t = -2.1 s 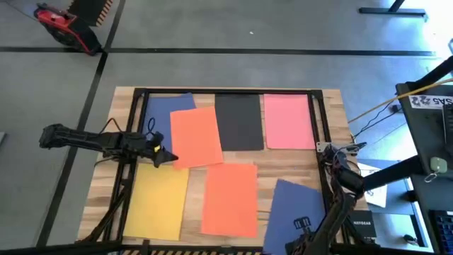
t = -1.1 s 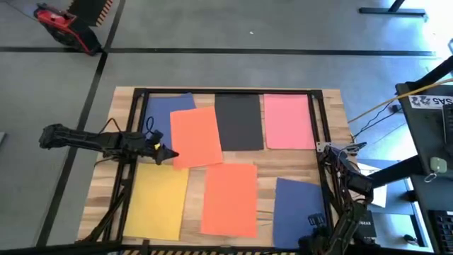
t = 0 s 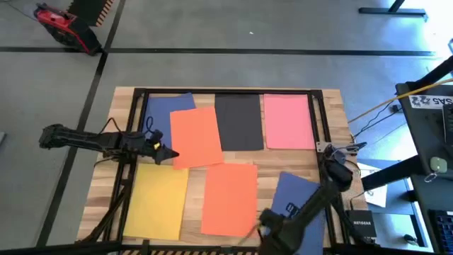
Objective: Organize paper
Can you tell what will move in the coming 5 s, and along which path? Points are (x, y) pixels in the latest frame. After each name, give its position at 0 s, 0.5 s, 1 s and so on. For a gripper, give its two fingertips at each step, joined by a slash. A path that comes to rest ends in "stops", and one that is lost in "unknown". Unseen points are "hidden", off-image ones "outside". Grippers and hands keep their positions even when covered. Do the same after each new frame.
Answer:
blue paper sheet: (298, 212) (298, 212) (298, 212) (298, 212) (293, 203) (291, 200) (291, 198) stops
left gripper: (179, 155)/(179, 153) (179, 155)/(179, 153) (179, 155)/(179, 153) (179, 155)/(179, 153) (179, 155)/(179, 153) (179, 155)/(179, 153) (179, 154)/(179, 152) (178, 152)/(178, 150) (174, 150)/(174, 148) stops
right gripper: (280, 237)/(283, 234) (269, 231)/(271, 228) (269, 228)/(272, 225) (276, 225)/(279, 222) (274, 220)/(277, 217) (273, 218)/(275, 215) (273, 215)/(276, 212) (268, 205)/(270, 202) (248, 185)/(249, 181) (221, 167)/(221, 161) (218, 168)/(217, 161)

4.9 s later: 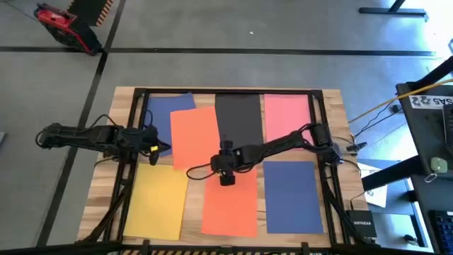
orange paper sheet: (197, 137) (197, 137) (195, 135) (194, 134) (193, 132) (192, 132) (192, 132) (192, 132) (192, 131) (198, 140) (213, 164)
right gripper: (218, 169)/(217, 161) (217, 167)/(217, 160) (216, 166)/(215, 159) (215, 165)/(214, 158) (214, 164)/(213, 157) (213, 163)/(213, 156) (213, 163)/(212, 156) (213, 161)/(212, 155) (212, 159)/(211, 155) (213, 168)/(213, 165) (223, 194)/(223, 192)

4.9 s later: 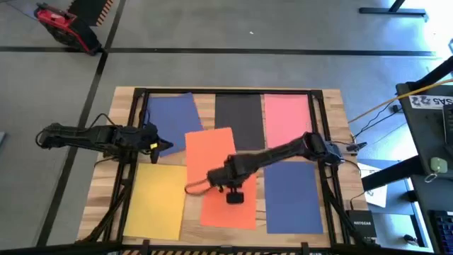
orange paper sheet: (211, 159) (224, 183) (225, 189) (226, 190) (228, 192) (229, 194) (229, 194) (229, 194) (229, 195) (229, 200) (231, 206)
left gripper: (173, 146)/(173, 144) (173, 146)/(173, 144) (172, 147)/(172, 145) (172, 147)/(172, 145) (171, 149)/(171, 147) (177, 158)/(177, 156) (184, 154)/(184, 152) (184, 146)/(184, 144) (182, 142)/(182, 140) stops
right gripper: (221, 189)/(221, 187) (231, 215)/(231, 213) (232, 222)/(232, 220) (234, 223)/(234, 221) (236, 224)/(236, 221) (233, 212)/(231, 208) (219, 179)/(217, 176) (213, 161)/(212, 158) (215, 161)/(214, 158) (215, 165)/(214, 162) (214, 170)/(214, 167)

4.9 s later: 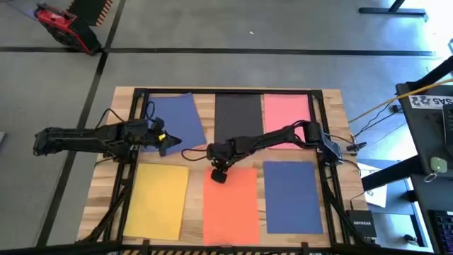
left gripper: (182, 142)/(182, 140) (182, 142)/(182, 140) (182, 142)/(182, 140) (182, 143)/(182, 141) (181, 144)/(181, 141) (181, 144)/(181, 142) (180, 145)/(180, 142) (179, 139)/(179, 137) (176, 129)/(175, 127) stops
right gripper: (214, 169)/(214, 166) (214, 171)/(214, 169) (217, 176)/(216, 173) (218, 181)/(218, 178) (219, 185)/(219, 182) (220, 190)/(219, 187) (212, 170)/(211, 165) (205, 152)/(204, 145) (202, 148)/(201, 141) (200, 149)/(198, 142) (198, 149)/(196, 142)

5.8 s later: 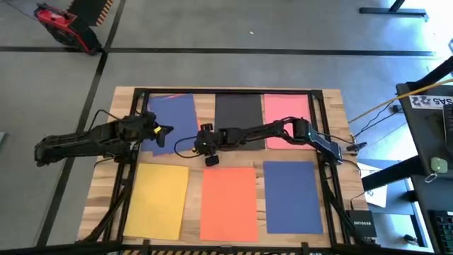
blue paper sheet: (174, 124) (174, 124) (174, 124) (181, 126) (212, 135) (241, 149) (264, 178) (280, 200) (297, 221) (309, 228) (309, 229)
right gripper: (195, 149)/(193, 142) (194, 149)/(193, 142) (193, 148)/(192, 144) (197, 148)/(197, 146) (211, 153)/(211, 151) (227, 164)/(226, 162) (245, 197)/(245, 195) (266, 218)/(265, 216) (287, 239)/(285, 237) (297, 236)/(294, 234) (298, 236)/(295, 231)

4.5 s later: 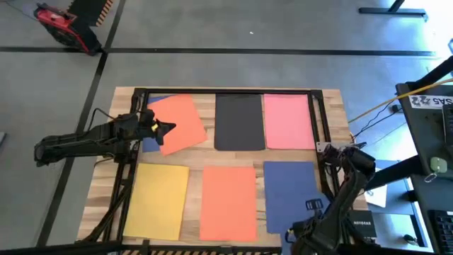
blue paper sheet: (309, 228) (309, 229) (303, 230) (298, 231) stops
right gripper: (297, 236)/(294, 234) (298, 236)/(295, 231) (285, 227)/(281, 220) (268, 211)/(264, 204) (262, 184)/(259, 177) (281, 171)/(278, 165) (281, 175)/(278, 169) (278, 176)/(276, 171) (275, 178)/(273, 174) (277, 181)/(274, 176) (276, 183)/(274, 179)

